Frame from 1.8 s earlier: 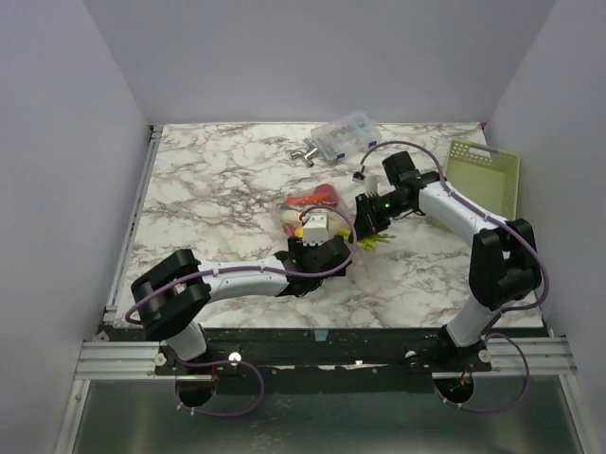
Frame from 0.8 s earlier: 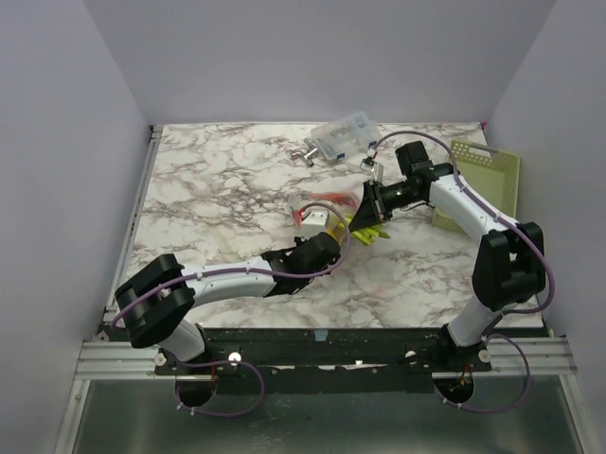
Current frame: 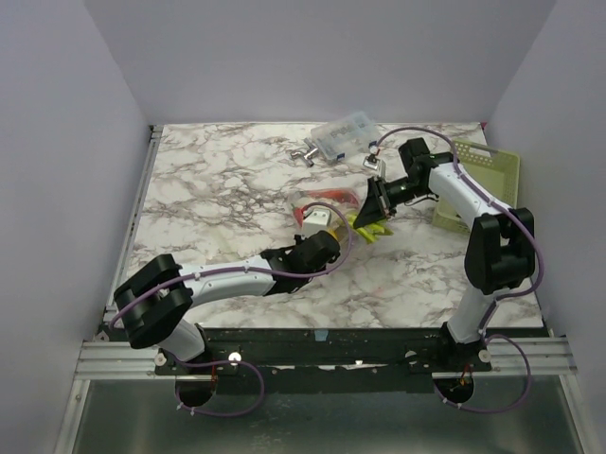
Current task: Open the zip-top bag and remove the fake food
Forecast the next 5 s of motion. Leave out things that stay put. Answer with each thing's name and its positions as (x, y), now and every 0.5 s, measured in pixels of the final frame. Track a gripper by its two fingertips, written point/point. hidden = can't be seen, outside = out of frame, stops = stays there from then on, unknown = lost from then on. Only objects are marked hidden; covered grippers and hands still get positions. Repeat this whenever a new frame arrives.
clear zip-top bag: (328, 220) (329, 219) (331, 219) (331, 219) (333, 219) (340, 221) stops
orange toy carrot: (327, 195) (326, 195) (325, 195) (325, 195) (326, 197) (335, 197) (336, 196) (337, 195) (338, 193) (340, 193) (335, 192)
round red toy fruit: (347, 199) (347, 198) (347, 197) (347, 197) (347, 198) (355, 200) (356, 200) (357, 198) (359, 196) (360, 196) (354, 192)
yellow toy lemon: (328, 229) (324, 226) (316, 219) (313, 219) (312, 219) (315, 219) (315, 219) (317, 219) (319, 217) stops
robot's left gripper: (320, 256)/(321, 256) (319, 254)/(320, 254) (323, 250)/(324, 250) (323, 252)/(324, 252) (326, 251)/(327, 251) (329, 252)/(330, 252) (329, 252)/(330, 252) (329, 252)/(330, 252) (329, 252)/(330, 252) (333, 245)/(334, 246) (340, 242)/(341, 242)
robot's right gripper: (355, 226)/(356, 226) (356, 235)/(357, 235) (357, 240)/(358, 240) (355, 241)/(357, 242) (354, 242)/(356, 243) (352, 236)/(353, 238) (352, 236)/(353, 240) (357, 238)/(360, 240) (364, 236)/(366, 236) (356, 230)/(357, 230) (352, 216)/(353, 216)

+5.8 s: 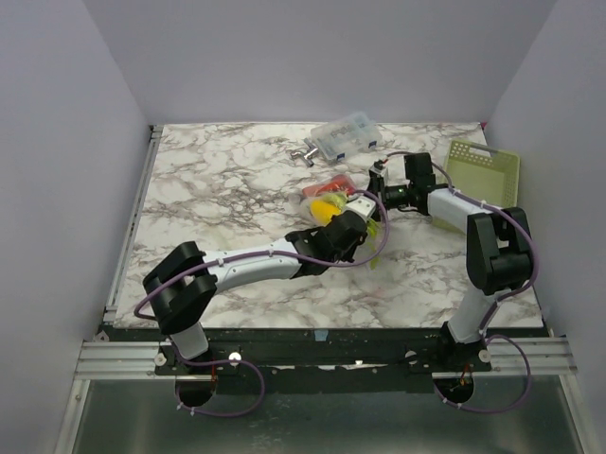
clear zip-top bag: (338, 208) (338, 207) (339, 205) (348, 209) (351, 213) (350, 213) (350, 213) (350, 213) (350, 213) (349, 213) (341, 216)
orange toy carrot: (322, 188) (322, 187) (324, 184) (338, 183) (342, 186) (338, 193) (339, 196) (340, 196) (342, 196) (340, 197) (327, 202)
round red toy fruit: (342, 184) (342, 183) (344, 181) (357, 183) (361, 186) (358, 189) (357, 189) (358, 189) (361, 190) (358, 190) (340, 193)
yellow toy lemon: (324, 211) (327, 215) (328, 218) (329, 214) (332, 214) (336, 218) (341, 221) (342, 224) (342, 225) (339, 226) (328, 232)
robot's left gripper: (352, 243)/(353, 244) (359, 241)/(360, 242) (352, 240)/(353, 240) (343, 239)/(344, 239) (345, 241)/(346, 242) (359, 249)/(360, 249) (365, 251)/(366, 252) (366, 252)/(367, 252) (366, 254)/(367, 254) (366, 254)/(367, 255) (360, 259)/(361, 260)
robot's right gripper: (345, 216)/(345, 218) (346, 212)/(346, 214) (349, 213)/(350, 215) (359, 222)/(360, 222) (366, 230)/(368, 230) (375, 236)/(378, 235) (381, 237)/(386, 236) (381, 245)/(389, 243) (376, 253)/(384, 250) (379, 251)/(381, 250) (362, 246)/(364, 246)

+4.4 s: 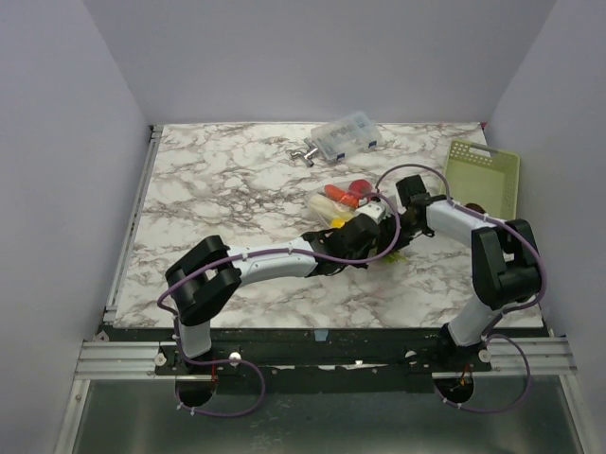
clear zip-top bag: (350, 213) (341, 216) (341, 216) (343, 214) (346, 221) (346, 223) (344, 225) (343, 225) (341, 227) (340, 231) (339, 235)
toy celery stalk: (355, 223) (344, 223) (345, 223) (359, 223) (374, 230) (386, 235) (392, 244) (399, 245) (414, 219) (436, 171) (456, 160)
orange toy carrot: (342, 196) (327, 202) (327, 202) (332, 191) (334, 194) (336, 197) (337, 200) (335, 200) (333, 199) (331, 202) (329, 205)
round red toy fruit: (361, 190) (340, 193) (340, 194) (352, 188) (353, 191) (354, 193) (353, 196) (352, 197) (352, 198) (351, 201) (351, 205)
yellow toy lemon: (341, 225) (329, 232) (326, 235) (321, 222) hidden hidden hidden hidden (317, 211) (316, 217) (315, 220)
robot's left gripper: (366, 254)/(367, 254) (361, 258)/(362, 259) (357, 258)/(358, 258) (345, 249)/(346, 249) (346, 245)/(347, 246) (343, 246)/(344, 246) (340, 242)/(341, 242) (329, 237)/(330, 237) (326, 243)/(327, 243) (327, 246)/(328, 246) (324, 248)/(325, 248)
robot's right gripper: (379, 254)/(381, 253) (365, 244)/(367, 243) (362, 239)/(363, 240) (377, 242)/(379, 242) (396, 248)/(397, 247) (410, 254)/(411, 252) (430, 268)/(432, 265) (442, 270)/(444, 267) (450, 236)/(453, 234) (465, 186)/(468, 185) (510, 195)/(514, 196)

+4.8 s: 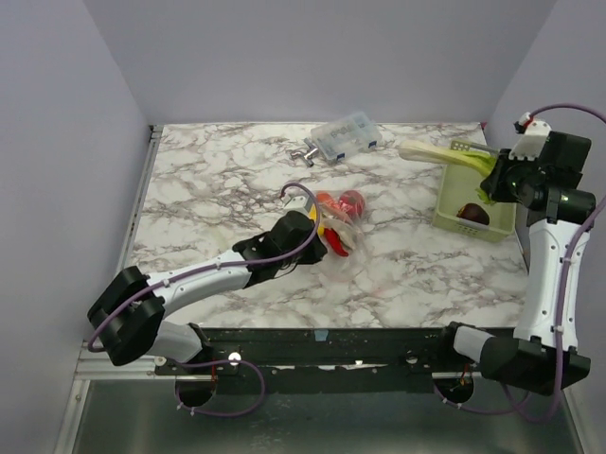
clear zip-top bag: (339, 235) (338, 236) (338, 237) (338, 237) (338, 237) (338, 237) (338, 237) (337, 239) (340, 239) (353, 240) (363, 241)
toy celery stalk: (449, 159) (467, 161) (485, 164) (491, 174) (487, 181) (485, 185) (487, 190) stops
red toy chili pepper: (333, 240) (333, 242) (332, 244) (332, 244) (332, 244) (332, 244) (332, 244) (332, 245) (334, 246) (347, 249) (357, 251)
orange toy carrot: (329, 204) (329, 206) (328, 208) (328, 208) (328, 208) (328, 208) (328, 208) (328, 209) (329, 211) (338, 217) (346, 221)
robot's left gripper: (325, 249)/(326, 249) (322, 248)/(323, 248) (323, 250)/(324, 250) (324, 250)/(325, 250) (324, 251)/(325, 251) (324, 251)/(325, 251) (324, 251)/(325, 251) (322, 251)/(323, 251) (325, 251)/(326, 251) (350, 246)/(351, 246) (360, 249)/(361, 250)
robot's right gripper: (485, 184)/(489, 184) (508, 200)/(512, 202) (508, 192)/(511, 193) (500, 195)/(503, 196) (496, 203)/(499, 204) (490, 208)/(502, 212) (500, 191)/(519, 195) (481, 183)/(504, 182) (429, 227)/(447, 206) (382, 251)/(391, 226) (383, 226)/(386, 222)

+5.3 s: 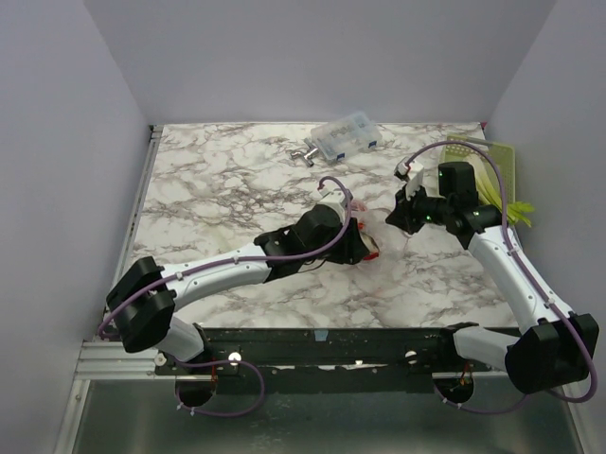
orange toy carrot: (347, 220) (333, 216) (333, 216) hidden hidden hidden hidden hidden hidden hidden hidden
yellow toy lemon: hidden (322, 230) (321, 236) (323, 236) (323, 237) (324, 237) (328, 239) (331, 240) stops
robot's left gripper: (356, 249)/(368, 251) (329, 238)/(354, 251) (340, 209)/(368, 229) (345, 213)/(365, 230) (352, 224)/(352, 224) (350, 226)/(350, 226) (359, 221)/(359, 221) (365, 221)/(365, 221) (368, 226)/(368, 226) stops
robot's right gripper: (387, 219)/(388, 218) (385, 217)/(386, 217) (382, 218)/(382, 217) (381, 219)/(381, 219) (379, 221)/(380, 220) (380, 226)/(387, 216) (385, 236)/(391, 221) (380, 242)/(384, 229) (380, 249)/(386, 238) stops

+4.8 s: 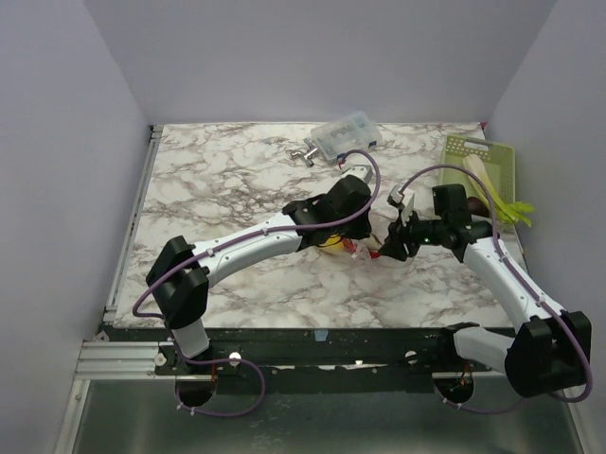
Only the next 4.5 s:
clear zip-top bag: (363, 235) (363, 235) (362, 235) (360, 234) (359, 234) (358, 234) (357, 234) (356, 234) (354, 234) (350, 234)
red toy chili pepper: (362, 250) (362, 250) (362, 249) (360, 248) (360, 248) (359, 249) (362, 249) (368, 246) (375, 248) (382, 252)
robot's left gripper: (370, 229)/(370, 229) (370, 229)/(370, 229) (371, 230)/(371, 230) (371, 233)/(371, 233) (370, 235)/(370, 235) (371, 236)/(371, 236) (368, 236)/(368, 236) (361, 233)/(361, 233) (355, 234)/(355, 234) (347, 231)/(347, 231)
robot's right gripper: (379, 251)/(385, 241) (378, 251)/(384, 241) (378, 253)/(386, 243) (378, 254)/(384, 246) (379, 254)/(382, 250) (377, 255)/(381, 251) (379, 254)/(380, 253) (385, 249)/(385, 248) (397, 247)/(397, 246) (415, 255)/(416, 254)

